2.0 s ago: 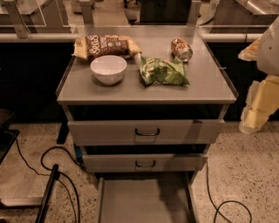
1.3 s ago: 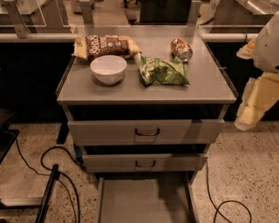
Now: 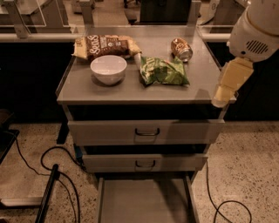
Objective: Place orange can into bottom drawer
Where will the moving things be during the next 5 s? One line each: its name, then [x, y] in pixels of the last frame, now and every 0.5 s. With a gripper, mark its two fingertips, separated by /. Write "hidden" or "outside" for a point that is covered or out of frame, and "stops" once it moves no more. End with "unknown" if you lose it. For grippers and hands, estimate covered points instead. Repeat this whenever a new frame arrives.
robot gripper with yellow fingers: [218, 104]/[228, 44] [211, 91]/[228, 38] [211, 79]/[231, 29] [208, 78]/[229, 29] [196, 75]/[219, 31] [190, 69]/[215, 30] [184, 64]/[211, 28] [180, 56]/[210, 29] [179, 51]/[207, 30] [184, 53]/[214, 32] [182, 53]/[213, 33]

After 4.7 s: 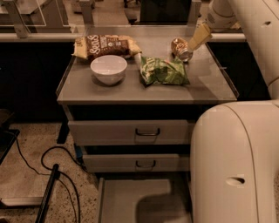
robot gripper with yellow fingers: [186, 53]/[216, 33] [180, 53]/[211, 32] [175, 53]/[205, 34] [171, 54]/[202, 37] [170, 54]/[200, 38] [168, 54]/[198, 39] [164, 54]/[194, 40] [162, 54]/[191, 42] [165, 57]/[194, 45] [168, 60]/[196, 47] [168, 61]/[196, 49]

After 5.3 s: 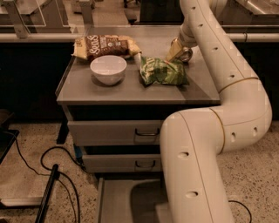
robot gripper with yellow fingers: [167, 62]/[196, 50] [165, 60]/[195, 49] [163, 59]/[194, 49] [161, 57]/[193, 49] [162, 58]/[192, 50] [165, 59]/[190, 51] [170, 59]/[186, 51] [171, 58]/[186, 51] [171, 58]/[186, 51] [171, 57]/[186, 50] [171, 54]/[187, 47]

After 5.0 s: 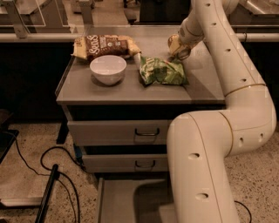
orange can: [179, 47] [180, 45] [180, 44] [185, 36] [194, 32] [205, 31] [207, 30] [210, 34] [209, 37] [210, 39] [211, 46]
robot gripper with yellow fingers: [171, 54]/[187, 47] [173, 52]/[188, 45] [172, 51]/[187, 45] [177, 43]/[193, 36] [186, 39]/[202, 33] [196, 37]/[213, 32] [197, 36]/[215, 31] [202, 39]/[219, 34] [201, 42]/[218, 37] [202, 44]/[219, 40] [204, 51]/[221, 47]

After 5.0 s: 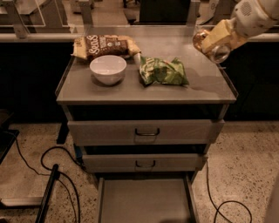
orange can: [211, 46] [209, 56] [208, 60] [207, 75] [206, 102] [202, 109] [202, 119] [192, 148] [186, 163] [183, 169] [180, 172]
robot gripper with yellow fingers: [204, 51]/[221, 47] [201, 60]/[219, 57] [199, 64]/[217, 61] [199, 79]/[216, 77] [197, 105]/[214, 105] [194, 111]/[211, 112] [194, 121]/[211, 123] [185, 149]/[200, 153] [180, 164]/[194, 167] [177, 169]/[191, 173] [174, 171]/[187, 177]

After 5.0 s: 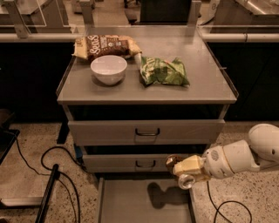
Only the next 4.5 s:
orange can: [180, 172] [179, 173] [176, 176] [173, 177] [170, 182] [166, 189] [163, 193] [163, 193] [163, 196] [163, 196]
robot gripper with yellow fingers: [174, 171]/[187, 177] [173, 172]/[186, 178] [170, 176]/[183, 182] [168, 175]/[179, 182] [165, 180]/[176, 188] [161, 187]/[172, 195] [158, 190]/[168, 199] [158, 191]/[167, 201] [157, 193]/[166, 204] [157, 193]/[166, 204]

